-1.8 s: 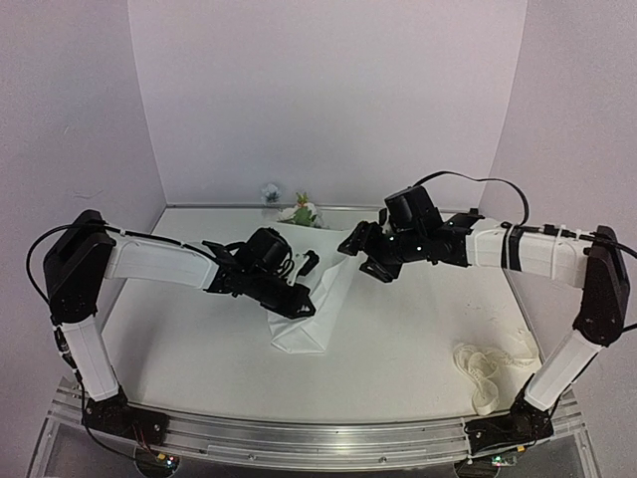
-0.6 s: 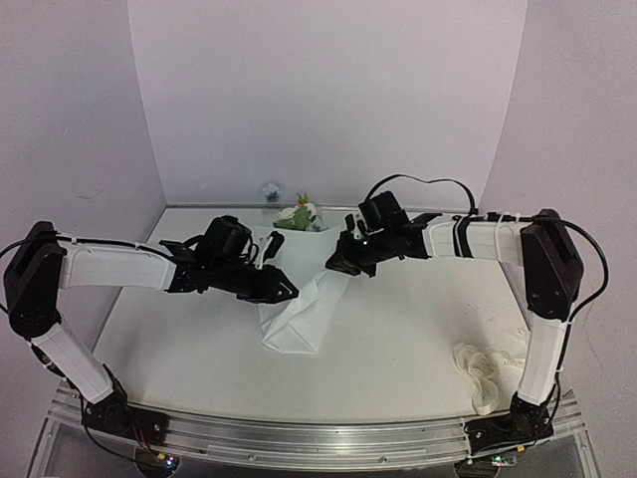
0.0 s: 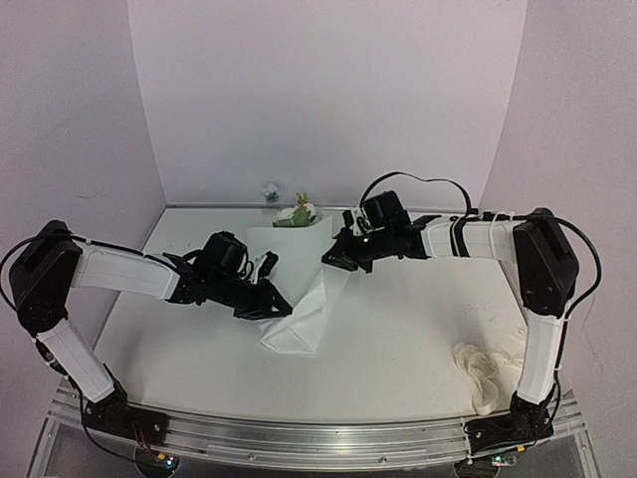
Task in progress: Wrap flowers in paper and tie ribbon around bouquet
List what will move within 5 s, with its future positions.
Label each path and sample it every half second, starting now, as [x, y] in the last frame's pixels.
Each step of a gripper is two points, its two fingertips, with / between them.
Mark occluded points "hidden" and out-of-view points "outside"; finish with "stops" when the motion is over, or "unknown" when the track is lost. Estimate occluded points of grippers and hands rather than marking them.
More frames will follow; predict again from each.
left gripper: [291, 314]/[293, 310] [279, 320]/[280, 316] [268, 327]/[269, 323] [261, 331]/[265, 324] [263, 347]/[266, 338] [267, 349]/[271, 340] [259, 352]/[262, 344] [258, 351]/[260, 344] [257, 349]/[259, 344] [256, 349]/[257, 345] [255, 352]/[256, 348]
right gripper: [321, 259]/[322, 262] [324, 266]/[326, 269] [326, 272]/[328, 276] [324, 271]/[326, 274] [325, 282]/[338, 288] [307, 293]/[324, 298] [294, 323]/[305, 326] [289, 323]/[301, 325] [286, 321]/[298, 323] [279, 326]/[291, 328] [270, 345]/[281, 347]

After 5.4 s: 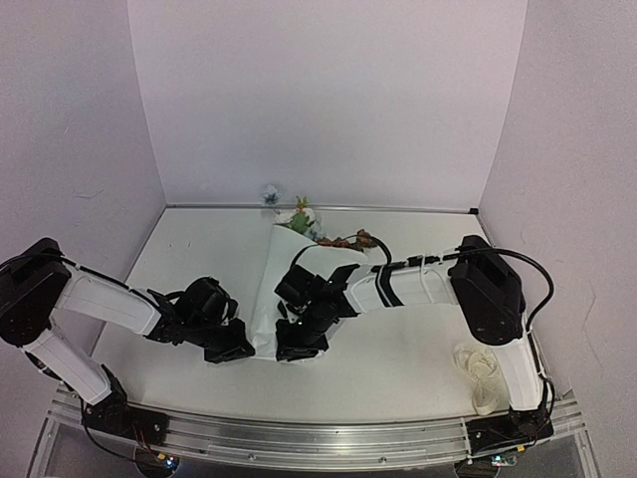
left gripper: [254, 355]/[255, 351] [252, 357]/[254, 353] [252, 358]/[253, 354] [255, 351]/[256, 347] [268, 338]/[270, 334] [275, 351]/[277, 347] [273, 351]/[275, 347] [263, 352]/[265, 348] [262, 356]/[263, 352] stops
right gripper: [277, 360]/[287, 361] [308, 339]/[331, 341] [326, 308]/[349, 315] [314, 286]/[318, 289] [304, 284]/[313, 286] [307, 284]/[336, 285] [311, 299]/[330, 301] [291, 322]/[304, 325] [274, 337]/[286, 340] [265, 348]/[275, 351] [269, 355]/[277, 358]

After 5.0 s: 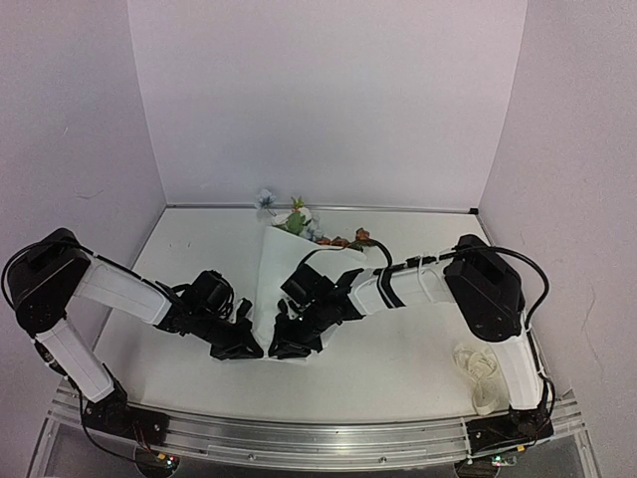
flower bouquet in white paper: [305, 284] [307, 284] [308, 284] [308, 284] [309, 284] [307, 287] [303, 291] [300, 295] stops
right gripper: [269, 356]/[277, 358] [278, 348]/[286, 352] [293, 344]/[300, 349] [304, 343]/[311, 348] [317, 345]/[324, 350] [329, 347]/[336, 352] [341, 348]/[347, 352] [346, 348]/[352, 351] [324, 343]/[329, 346] [315, 341]/[325, 343] [319, 341]/[336, 342]

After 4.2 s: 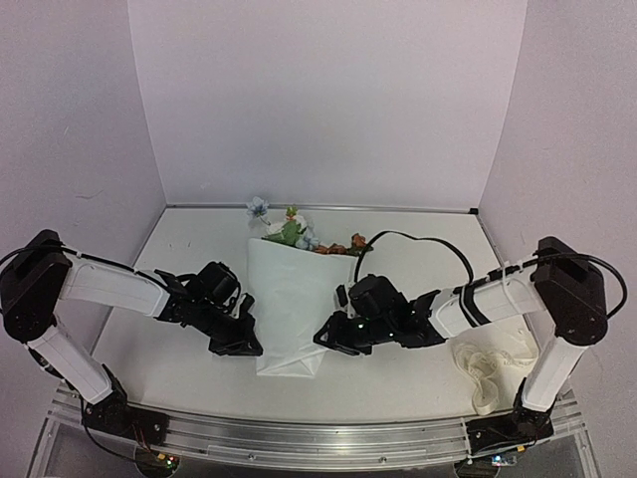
flower bouquet in white paper: [300, 295] [299, 295] [299, 296] [300, 296] [301, 296] [301, 297] [306, 298] [313, 300] [322, 309] stops
left gripper: [261, 356]/[263, 351] [264, 359]/[266, 354] [267, 363]/[269, 358] [268, 364]/[270, 360] [267, 362]/[269, 357] [262, 355]/[264, 350] [259, 341]/[262, 336] [256, 324]/[262, 318] [292, 349]/[298, 344] [294, 352]/[302, 344] [290, 334]/[297, 325]
right gripper: [314, 341]/[318, 344] [317, 341]/[330, 342] [321, 341]/[341, 341] [309, 351]/[324, 352] [298, 358]/[306, 360] [295, 357]/[303, 360] [298, 358]/[306, 361] [302, 360]/[310, 363] [326, 373]/[335, 375] stops

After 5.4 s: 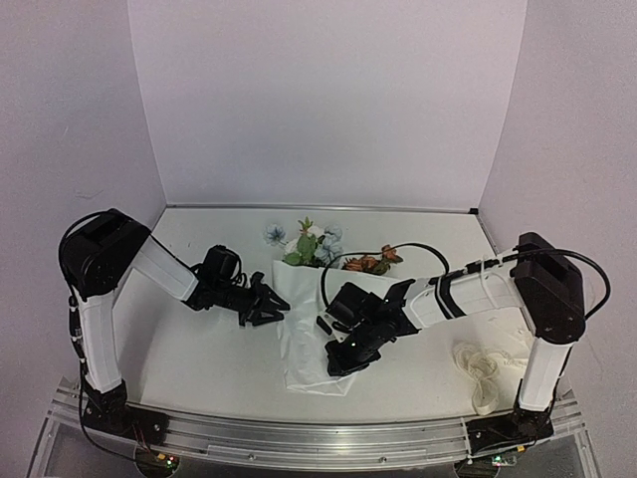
flower bouquet in white paper: [323, 312] [323, 312] [325, 311] [326, 311] [326, 310] [321, 304] [316, 282] stops
left gripper: [284, 318]/[291, 308] [275, 289]/[282, 279] [263, 266]/[270, 256] [245, 245]/[252, 234] [252, 274]/[261, 264] [263, 301]/[273, 291] [258, 276]/[267, 267] [258, 271]/[267, 261] [265, 269]/[276, 259] stops
right gripper: [329, 374]/[338, 376] [329, 374]/[338, 376] [331, 374]/[340, 375] [340, 355]/[359, 356] [351, 349]/[371, 351] [356, 342]/[370, 345] [348, 312]/[362, 317] [355, 292]/[381, 302] [421, 325]/[449, 331] [451, 350]/[470, 355] [460, 364]/[468, 368]

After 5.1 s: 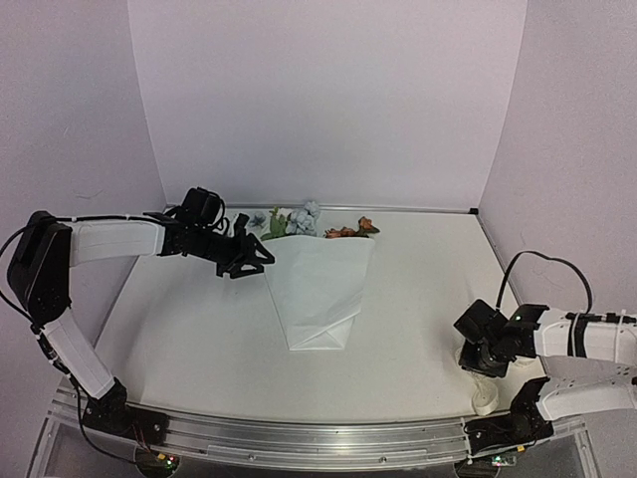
cream printed ribbon: [488, 372] [484, 367] [442, 346] [426, 339] [418, 332] [421, 322] [425, 312] [424, 289] [393, 255] [361, 228] [303, 294]
left gripper: [264, 271]/[275, 261] [261, 263]/[271, 253] [263, 265]/[273, 257] [321, 305]/[319, 292] [369, 325]/[360, 307] [392, 326]/[386, 314] [412, 329]/[410, 324] [377, 257]/[375, 251] [314, 192]/[312, 184] [253, 137]/[251, 127] [214, 214]/[214, 203]
right gripper: [460, 364]/[465, 369] [456, 344]/[462, 348] [407, 302]/[409, 306] [401, 274]/[403, 279] [402, 252]/[404, 257] [409, 232]/[410, 237] [416, 213]/[417, 218] [486, 194]/[487, 199] [465, 200]/[466, 205] [442, 213]/[444, 217] [403, 309]/[414, 309]

